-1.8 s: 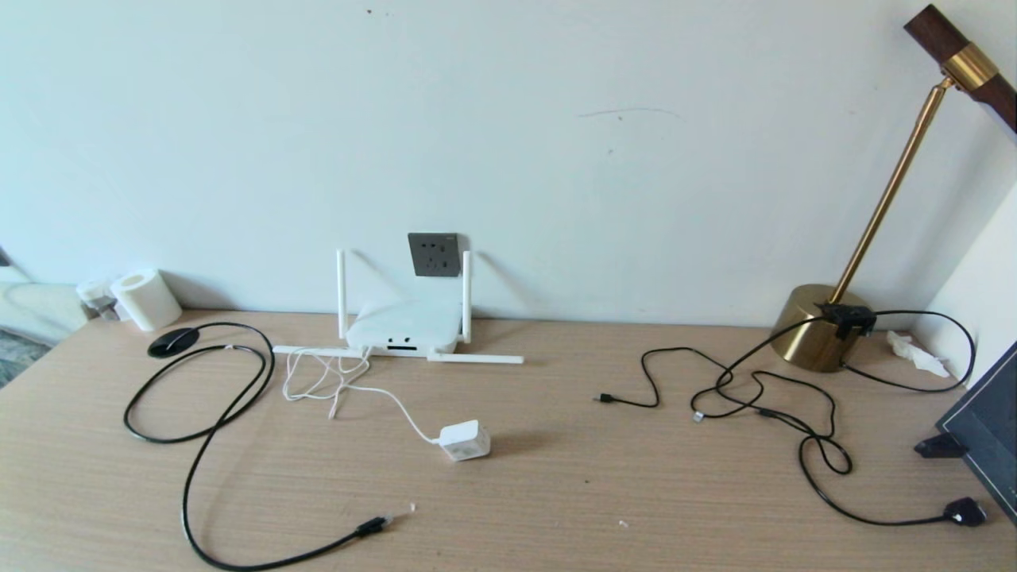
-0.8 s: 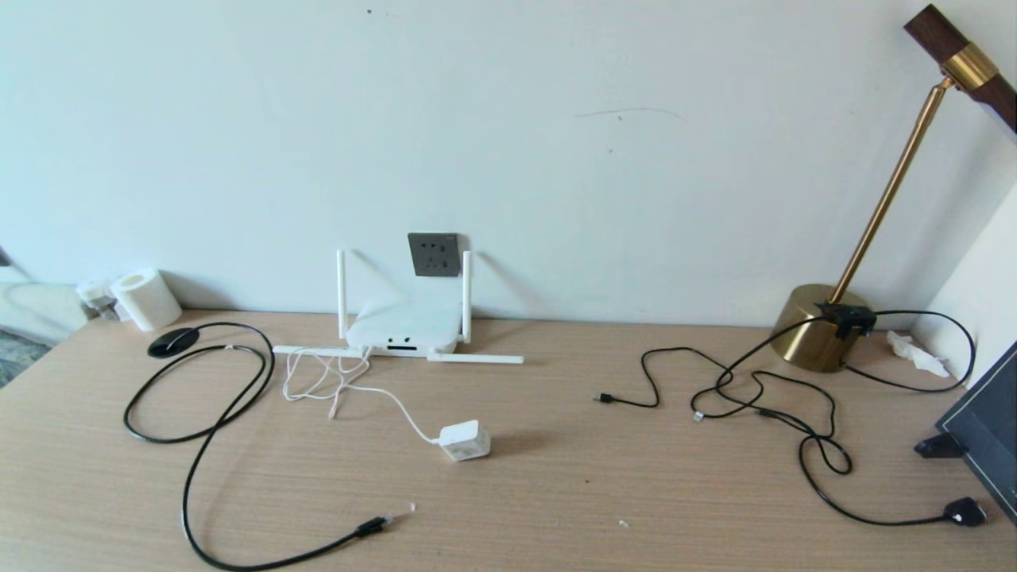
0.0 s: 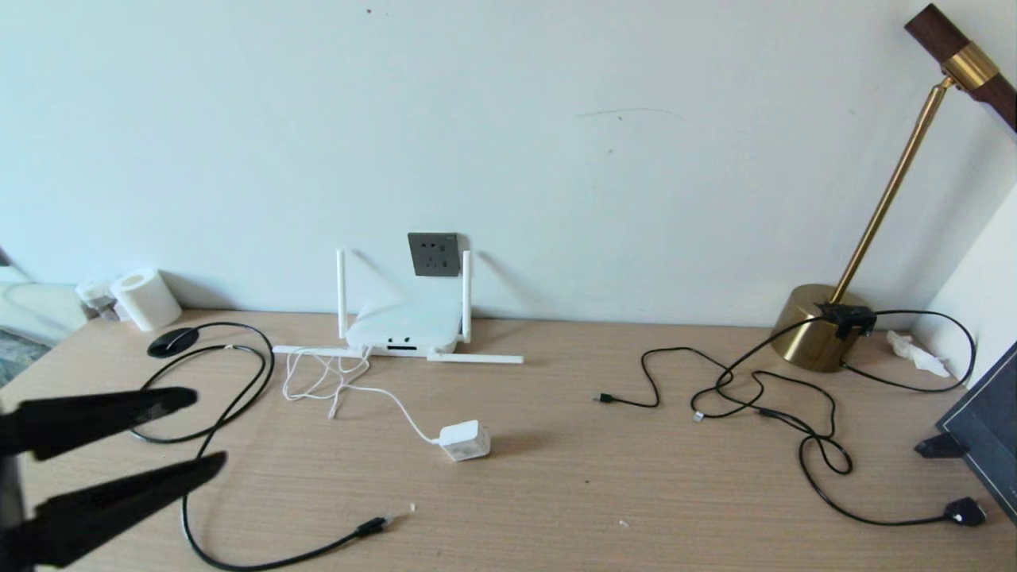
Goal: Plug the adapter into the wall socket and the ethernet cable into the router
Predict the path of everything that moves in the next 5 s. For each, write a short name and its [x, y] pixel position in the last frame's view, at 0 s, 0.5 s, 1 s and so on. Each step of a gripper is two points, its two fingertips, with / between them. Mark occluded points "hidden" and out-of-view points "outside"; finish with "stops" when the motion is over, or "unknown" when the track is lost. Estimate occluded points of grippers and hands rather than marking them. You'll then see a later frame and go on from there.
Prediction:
white power adapter: [464, 440] [464, 440] [464, 440] [464, 440] [464, 440] [464, 440] [464, 440] [465, 441] [440, 439] [401, 435] [359, 434]
black robot gripper: [197, 396]/[226, 458] [382, 419]/[379, 516] [429, 369]/[405, 451] [445, 387]/[421, 459] [466, 405]/[447, 474] [473, 416]/[458, 484] [479, 423]/[467, 491] [479, 430]/[473, 478] [452, 428]/[451, 467] [414, 421]/[416, 459] [372, 414]/[379, 452]

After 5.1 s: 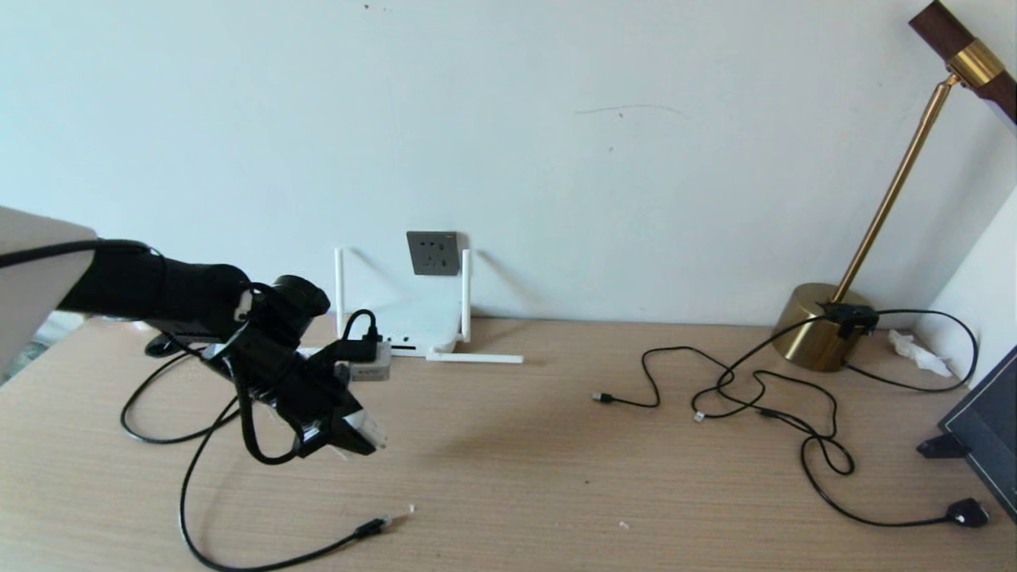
white power adapter: [353, 434] [334, 436] [331, 445] [330, 452] [329, 454] [329, 454] [329, 454] [329, 454] [331, 454] [337, 450] [344, 447]
black robot gripper: [366, 413]/[373, 451] [345, 417]/[354, 452] [341, 424]/[350, 460] [346, 430]/[348, 471] [346, 425]/[340, 477] [344, 414]/[331, 477] [348, 408]/[331, 477] [349, 408]/[331, 478] [350, 410]/[333, 477] [351, 415]/[341, 470] [352, 421]/[349, 464]

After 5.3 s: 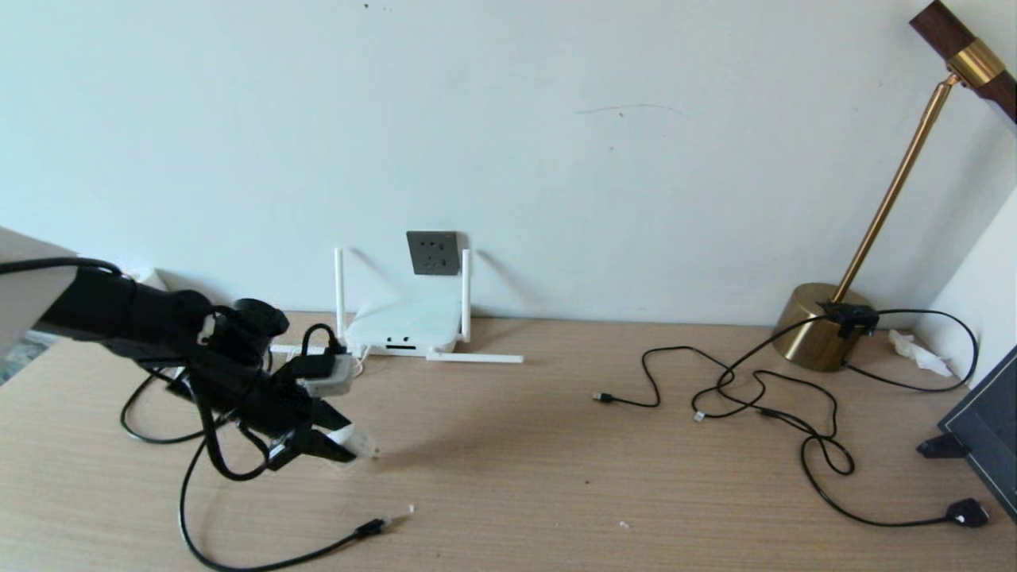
white power adapter: [348, 445] [359, 349] [374, 280] [422, 261] [417, 253] [415, 259] [402, 268] [404, 272] [408, 273] [409, 267] [414, 266]
black robot gripper: [353, 424]/[354, 459] [355, 329]/[372, 351] [373, 263]/[390, 271] [414, 248]/[430, 250] [404, 248]/[424, 243] [401, 256]/[429, 253] [389, 266]/[416, 263] [390, 269]/[417, 267] [395, 271]/[421, 268] [394, 266]/[421, 264] [401, 264]/[427, 262]

